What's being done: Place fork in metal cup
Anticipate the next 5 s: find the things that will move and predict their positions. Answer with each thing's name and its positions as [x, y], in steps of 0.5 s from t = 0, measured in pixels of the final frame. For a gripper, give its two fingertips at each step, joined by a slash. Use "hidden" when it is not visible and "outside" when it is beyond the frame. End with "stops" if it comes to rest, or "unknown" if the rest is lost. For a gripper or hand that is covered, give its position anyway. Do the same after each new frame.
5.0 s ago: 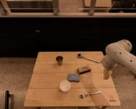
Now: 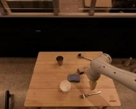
metal fork: [90, 94] [90, 94] [90, 94] [90, 94] [90, 94] [90, 93] [90, 91] [90, 89] [90, 87] [90, 85] [89, 83]
robot's right gripper: [91, 88]/[84, 73] [87, 86]/[80, 71] [86, 84]/[80, 70] [90, 91]/[83, 76] [92, 97]/[86, 81] [92, 99]/[85, 84] [90, 96]/[86, 87] [88, 92]/[88, 91] [89, 92]/[88, 91] [90, 88]/[89, 87] [89, 84]/[89, 83]

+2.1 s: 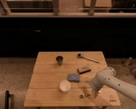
metal fork: [90, 94] [90, 92] [90, 90] [90, 89] [90, 87] [90, 85] [89, 83] [87, 80] [84, 77] [82, 74] [80, 71]
robot's right gripper: [92, 97]/[86, 82] [91, 99]/[85, 84] [89, 95]/[86, 88] [88, 92]/[88, 91] [89, 91]/[88, 90] [90, 87]/[90, 86] [88, 82]/[88, 81] [86, 78]/[85, 77] [80, 73]/[80, 72] [78, 69]/[77, 69] [76, 67]/[76, 66]

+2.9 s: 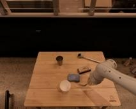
metal fork: [89, 83] [87, 80] [85, 77] [83, 75] [80, 72] [78, 69] [76, 66] [73, 63] [71, 60] [69, 57] [67, 54]
robot's right gripper: [89, 84]/[89, 83] [86, 79]/[86, 78] [82, 74]/[81, 73] [79, 70]/[78, 69] [76, 68]/[76, 67] [74, 64]/[74, 63] [72, 62]/[71, 61] [70, 60]/[70, 59] [69, 58]/[69, 58] [67, 56]/[67, 56] [65, 55]/[65, 55]

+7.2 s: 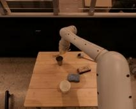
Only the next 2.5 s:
metal fork: [62, 53] [61, 53] [60, 53] [59, 54] [57, 54] [55, 55]
robot's right gripper: [61, 54]/[61, 53] [60, 54]/[60, 53] [59, 54]/[59, 53] [58, 55]/[58, 54] [57, 55]/[56, 54] [55, 55]/[55, 54]

